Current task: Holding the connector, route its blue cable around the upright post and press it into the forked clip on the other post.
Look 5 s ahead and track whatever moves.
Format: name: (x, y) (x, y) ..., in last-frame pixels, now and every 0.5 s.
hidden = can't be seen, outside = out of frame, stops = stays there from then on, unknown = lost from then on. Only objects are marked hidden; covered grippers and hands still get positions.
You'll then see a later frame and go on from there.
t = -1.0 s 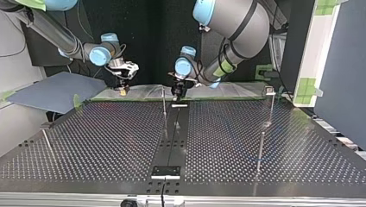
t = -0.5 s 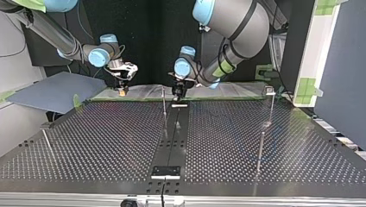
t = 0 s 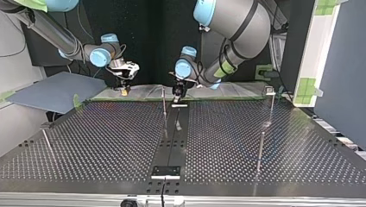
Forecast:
robot's left gripper: (176, 98) (173, 92) (173, 89) (173, 90) (168, 86) (167, 85) (167, 85) (168, 84) (173, 86) (180, 87) (182, 82)

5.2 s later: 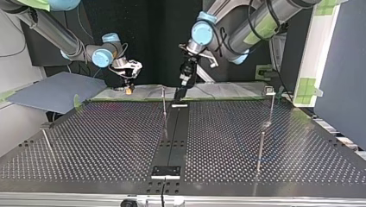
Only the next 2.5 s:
robot's left gripper: (183, 80) (188, 73) (195, 70) (204, 65) (208, 58) (208, 58)

